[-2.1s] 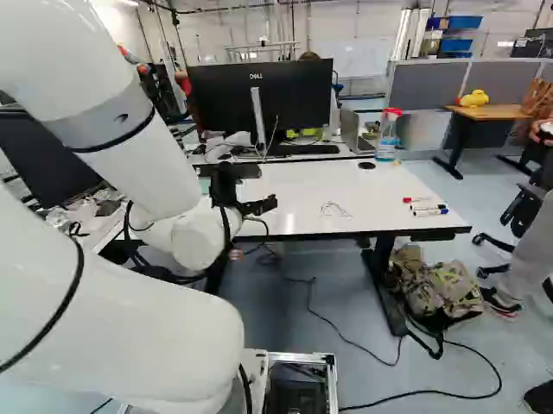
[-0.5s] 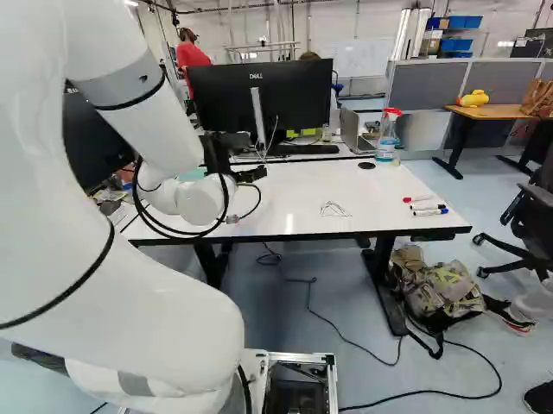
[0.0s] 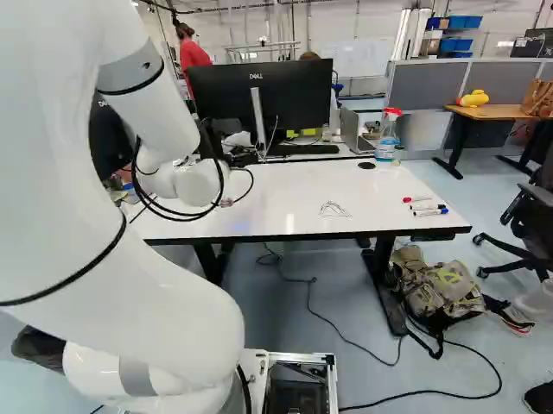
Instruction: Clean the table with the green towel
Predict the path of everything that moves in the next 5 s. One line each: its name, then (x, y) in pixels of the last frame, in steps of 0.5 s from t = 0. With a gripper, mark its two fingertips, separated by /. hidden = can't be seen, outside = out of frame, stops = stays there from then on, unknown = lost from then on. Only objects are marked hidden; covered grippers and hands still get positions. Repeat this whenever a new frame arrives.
green towel: (194, 181) (194, 181) (194, 181) (194, 181) (194, 181) (194, 181) (194, 181) (194, 181) (196, 179) (199, 175) (209, 169)
robot's right gripper: (217, 157)/(253, 154) (210, 153)/(245, 150) (202, 151)/(236, 147) (197, 156)/(229, 152) (193, 166)/(224, 161) (190, 177)/(220, 171) (187, 185)/(216, 179) (191, 185)/(212, 181) (200, 184)/(205, 183) (204, 179)/(209, 178) (214, 170)/(219, 169)

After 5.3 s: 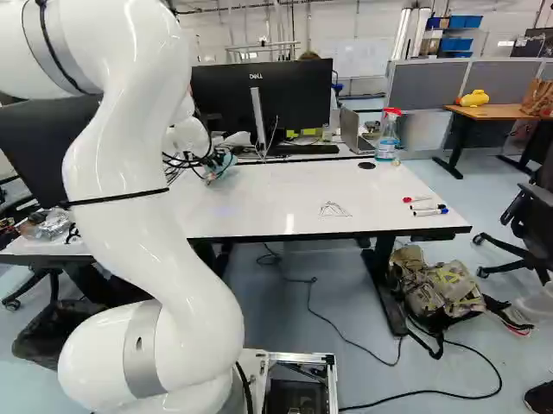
green towel: (215, 165) (227, 161) (240, 160) (252, 159) (263, 159) (272, 159) (275, 162) (274, 169) (274, 175) (274, 179) (274, 180)
robot's right gripper: (219, 165)/(224, 165) (229, 160)/(234, 159) (240, 159)/(245, 159) (251, 159)/(256, 158) (262, 158)/(267, 158) (273, 158)/(278, 158) (273, 161)/(278, 161) (273, 166)/(278, 166) (272, 172)/(277, 172) (273, 177)/(278, 177) (273, 182)/(278, 182)

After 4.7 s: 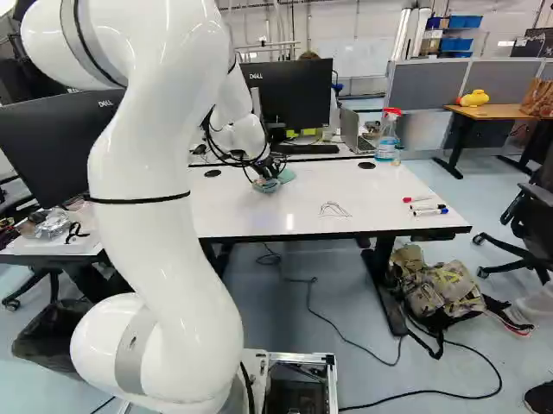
green towel: (274, 180) (275, 180) (274, 178) (275, 173) (280, 172) (289, 172) (299, 172) (309, 172) (315, 175) (308, 177) (297, 180)
robot's right gripper: (273, 181)/(278, 181) (273, 182)/(278, 182) (273, 178)/(277, 178) (274, 173)/(278, 173) (280, 171)/(285, 171) (291, 172)/(295, 172) (301, 172)/(306, 172) (312, 172)/(317, 173) (316, 175)/(321, 176) (306, 177)/(311, 178) (294, 180)/(299, 180)

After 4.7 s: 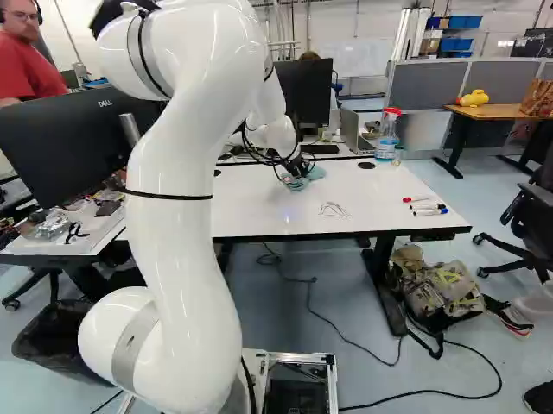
green towel: (303, 179) (293, 180) (289, 178) (284, 176) (285, 173) (294, 171) (303, 170) (312, 170) (314, 171) (307, 175) (298, 178)
robot's right gripper: (301, 178)/(306, 178) (290, 181)/(295, 181) (279, 182)/(283, 182) (276, 177)/(281, 177) (284, 173)/(289, 173) (295, 170)/(299, 170) (305, 167)/(309, 168) (315, 168)/(320, 168) (314, 172)/(318, 172) (305, 175)/(309, 176) (295, 179)/(300, 179)

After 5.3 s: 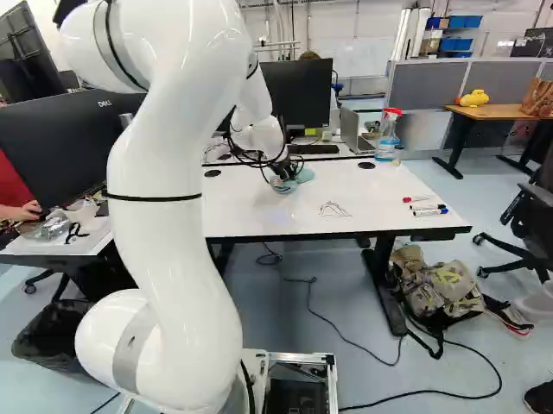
green towel: (293, 180) (283, 182) (277, 183) (276, 181) (276, 183) (280, 189) (285, 193) (286, 194) (292, 186) (302, 173) (311, 171)
robot's right gripper: (289, 181)/(294, 182) (279, 184)/(284, 184) (274, 183)/(279, 183) (273, 176)/(279, 176) (274, 180)/(279, 180) (278, 186)/(283, 186) (282, 192)/(287, 193) (282, 192)/(287, 193) (287, 183)/(293, 183) (298, 171)/(304, 171) (308, 169)/(314, 169)

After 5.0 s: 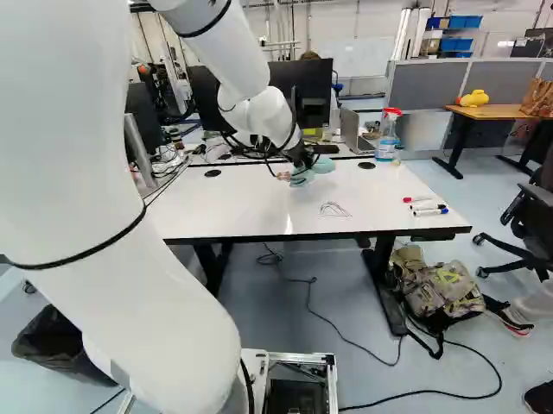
green towel: (311, 171) (321, 173) (328, 179) (326, 188) (324, 197) (321, 204) (318, 207) (318, 208) (317, 209) (327, 211) (338, 212)
robot's right gripper: (308, 169)/(314, 169) (318, 170)/(324, 171) (324, 177)/(330, 178) (325, 185)/(331, 186) (322, 193)/(328, 194) (318, 201)/(324, 202) (315, 206)/(321, 208) (315, 209)/(321, 210) (315, 213)/(321, 215) (323, 215)/(329, 217) (338, 215)/(344, 217)

